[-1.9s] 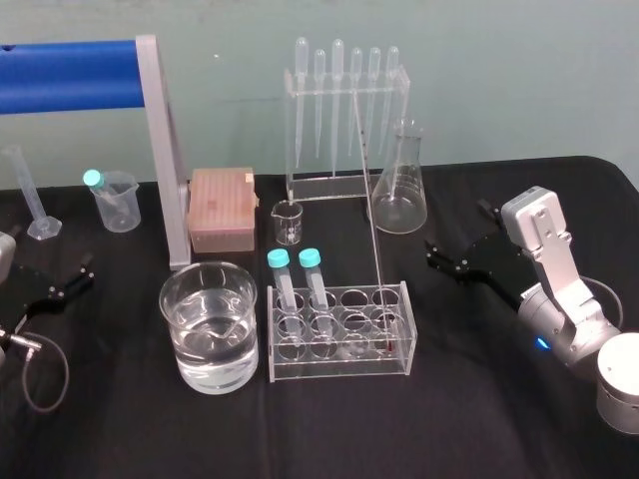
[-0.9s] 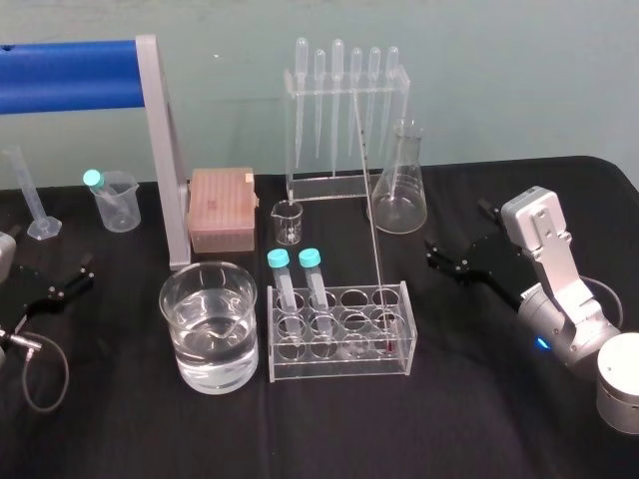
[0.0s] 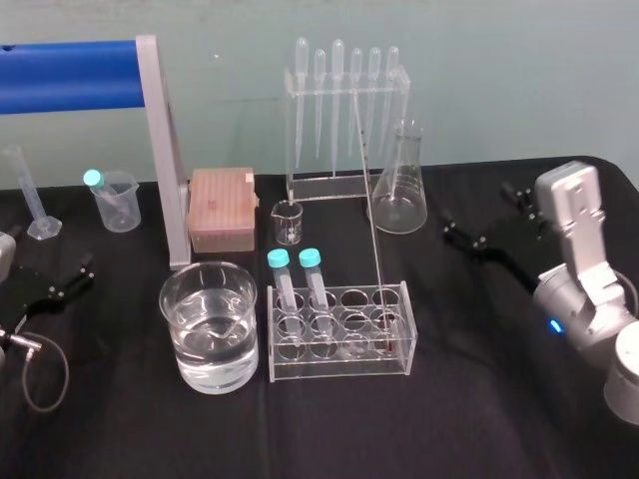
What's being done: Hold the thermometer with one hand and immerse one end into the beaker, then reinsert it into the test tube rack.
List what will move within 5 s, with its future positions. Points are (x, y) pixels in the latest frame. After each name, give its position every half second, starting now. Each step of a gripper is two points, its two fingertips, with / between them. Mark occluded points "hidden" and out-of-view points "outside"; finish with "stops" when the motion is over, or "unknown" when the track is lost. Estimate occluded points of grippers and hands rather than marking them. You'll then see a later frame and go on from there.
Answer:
robot's right gripper: (442, 215)/(497, 189) (451, 155)/(511, 140) (398, 135)/(456, 118) (358, 133)/(413, 119) (333, 134)/(386, 125) (332, 135)/(384, 130) (328, 137)/(380, 133) (329, 143)/(381, 138) (328, 144)/(380, 138) (331, 143)/(377, 138) (342, 141)/(366, 139)

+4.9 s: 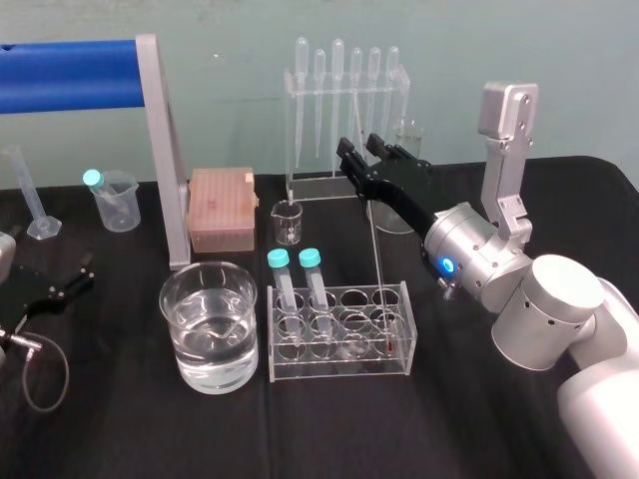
glass thermometer: (372, 220) (374, 220) (374, 217) (375, 200) (388, 145) (390, 87) (345, 69) (289, 80) (247, 100) (207, 129) (169, 150)
robot's right gripper: (339, 141)/(369, 138) (354, 142)/(360, 142) (355, 143)/(359, 142) (359, 124)/(363, 124) (378, 70)/(382, 70) (390, 1)/(394, 0) outside outside outside (167, 44)/(170, 41) (124, 72)/(127, 68)

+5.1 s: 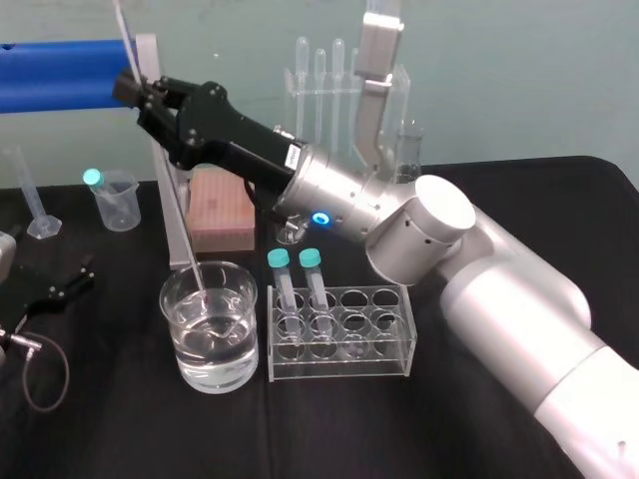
glass thermometer: (162, 153) (163, 183) (170, 202) (172, 200) stops
robot's right gripper: (116, 80)/(119, 76) (111, 110)/(114, 106) (119, 136)/(122, 132) (123, 146)/(126, 143) (130, 130)/(133, 127) stops

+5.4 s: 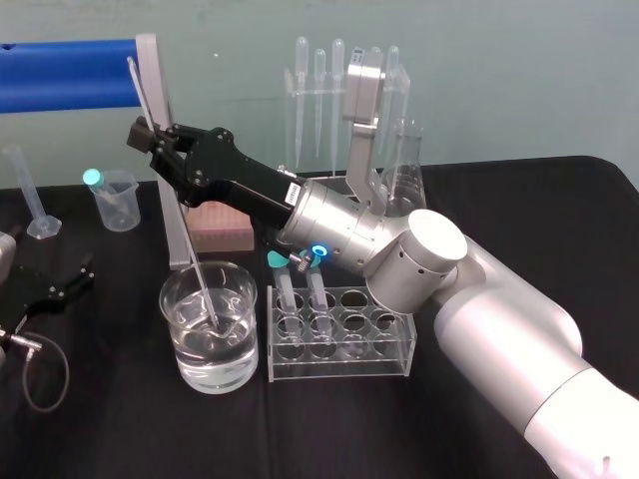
glass thermometer: (176, 198) (176, 198) (176, 198) (176, 198) (176, 198) (176, 198) (176, 198) (176, 198) (176, 198) (176, 198) (183, 143)
robot's right gripper: (131, 130)/(133, 127) (131, 130)/(133, 127) (131, 130)/(133, 127) (131, 130)/(133, 127) (131, 130)/(133, 127) (131, 130)/(133, 127) (131, 130)/(133, 127) (131, 130)/(133, 127) (131, 130)/(133, 127) (131, 130)/(133, 127) (125, 112)/(127, 109)

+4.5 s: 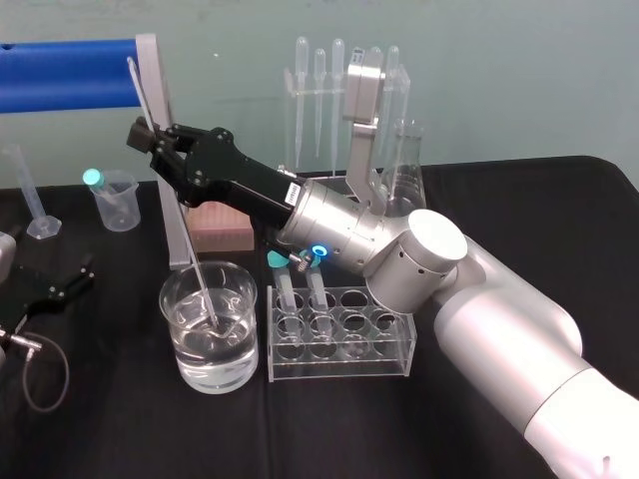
glass thermometer: (176, 198) (183, 143) (249, 95) (401, 58) (402, 108) (399, 152) (382, 172) (375, 195) (373, 214) (371, 220) (364, 222)
robot's right gripper: (131, 130)/(133, 127) (125, 112)/(127, 109) outside outside (425, 34)/(429, 32) (384, 74)/(387, 72) (364, 99)/(367, 97) (349, 121)/(352, 119) (346, 148)/(349, 145) (346, 150)/(349, 147) (341, 149)/(350, 142)

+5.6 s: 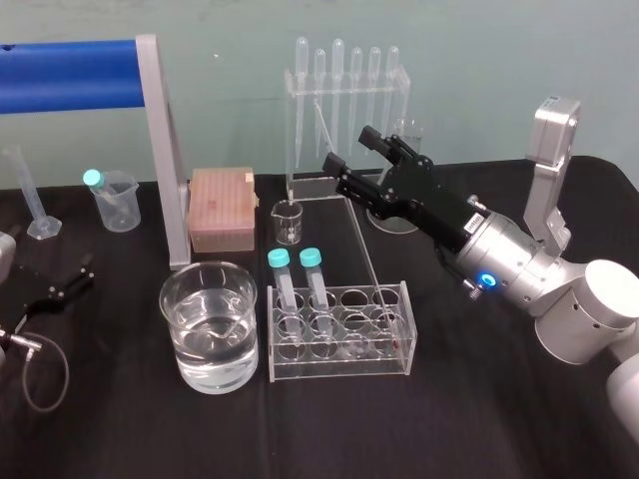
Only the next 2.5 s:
robot's right gripper: (328, 155)/(359, 133) (325, 159)/(363, 132) (415, 119)/(474, 99) (434, 178)/(491, 166) stops

